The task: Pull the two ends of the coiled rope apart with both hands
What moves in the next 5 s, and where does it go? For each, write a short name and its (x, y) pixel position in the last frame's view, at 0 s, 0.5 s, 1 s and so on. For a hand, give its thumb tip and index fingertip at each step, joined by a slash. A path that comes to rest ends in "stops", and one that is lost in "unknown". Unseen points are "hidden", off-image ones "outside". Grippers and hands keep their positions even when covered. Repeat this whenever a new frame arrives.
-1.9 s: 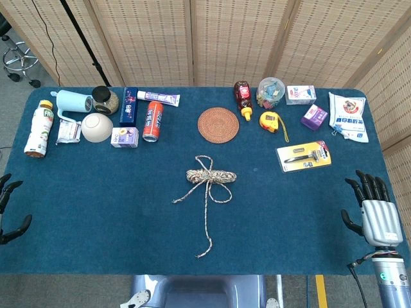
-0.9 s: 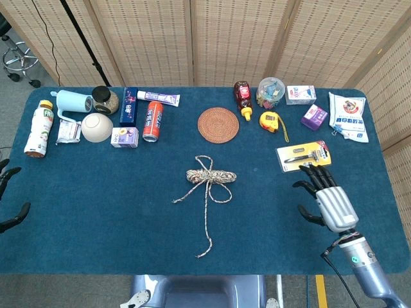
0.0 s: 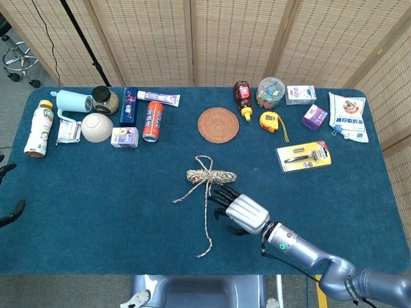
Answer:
left robot hand: (24, 201)/(16, 166) (19, 203)/(12, 167) (12, 205)/(3, 169) (8, 206)/(0, 171) (8, 206)/(0, 171) (6, 206)/(0, 171) (6, 206)/(0, 171) (8, 205)/(0, 170) (21, 201)/(15, 166) (50, 195)/(52, 163) (88, 191)/(97, 164)
right robot hand: (228, 228)/(216, 218) (215, 234)/(202, 227) (211, 233)/(200, 228) (208, 233)/(201, 229) (206, 232)/(202, 230) (205, 232)/(202, 230) (205, 232)/(202, 230) (206, 232)/(203, 230) (213, 229)/(209, 226) (219, 226)/(215, 223) (224, 224)/(222, 220)

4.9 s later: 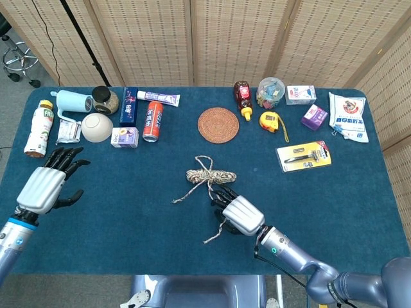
left robot hand: (82, 191)/(90, 162) (116, 191)/(123, 171) (142, 192)/(149, 179) (156, 196)/(162, 185) (168, 201)/(174, 189) (175, 202)/(180, 191) (180, 202)/(184, 193) (182, 201)/(185, 194) stops
right robot hand: (223, 224)/(221, 221) (227, 222)/(225, 219) (231, 221)/(228, 218) (233, 220)/(230, 216) (235, 219)/(233, 215) (237, 218)/(235, 215) stops

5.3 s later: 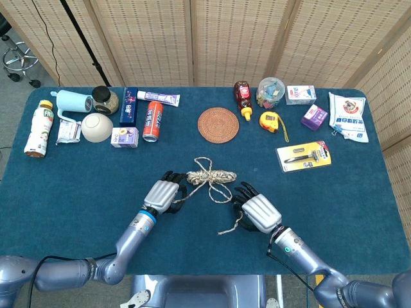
coiled speckled rope: (212, 182) (212, 182) (212, 182) (211, 182) (211, 182) (210, 181) (205, 187) (198, 190) (191, 191) (188, 189) (185, 187)
left robot hand: (183, 200)/(184, 196) (182, 199)/(183, 196) (180, 198)/(182, 195) (177, 197)/(178, 194) (174, 195)/(176, 192) (166, 190)/(168, 187) (152, 184)/(153, 181) (142, 178)/(144, 174) (132, 169)/(134, 165) (121, 163)/(122, 160) (115, 160)/(117, 158)
right robot hand: (239, 216)/(237, 212) (239, 216)/(237, 212) (239, 216)/(237, 212) (238, 216)/(236, 212) (238, 216)/(236, 212) (238, 214)/(236, 210) (241, 210)/(239, 206) (246, 206)/(244, 202) (260, 195)/(258, 191) (273, 188)/(272, 185) (287, 183)/(286, 179)

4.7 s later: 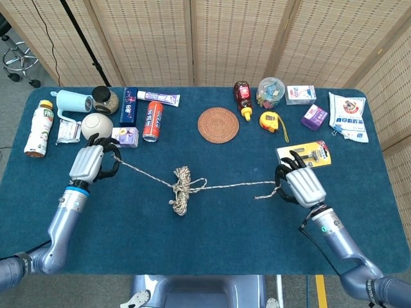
left robot hand: (118, 161)/(119, 158) (113, 160)/(114, 157) (112, 159)/(113, 157) (108, 157)/(109, 154) (100, 153)/(101, 151) (89, 150)/(91, 148) (69, 145)/(71, 142) (58, 143)/(59, 141) (73, 141)/(74, 138) (95, 141)/(96, 138) (139, 151)/(142, 146)
right robot hand: (278, 185)/(277, 182) (295, 180)/(294, 176) (306, 177)/(305, 173) (313, 175)/(313, 171) (320, 172)/(320, 168) (324, 171)/(324, 167) (326, 171)/(326, 167) (326, 171)/(327, 167) (312, 174)/(312, 170) (294, 178)/(294, 173) (265, 186)/(264, 180)

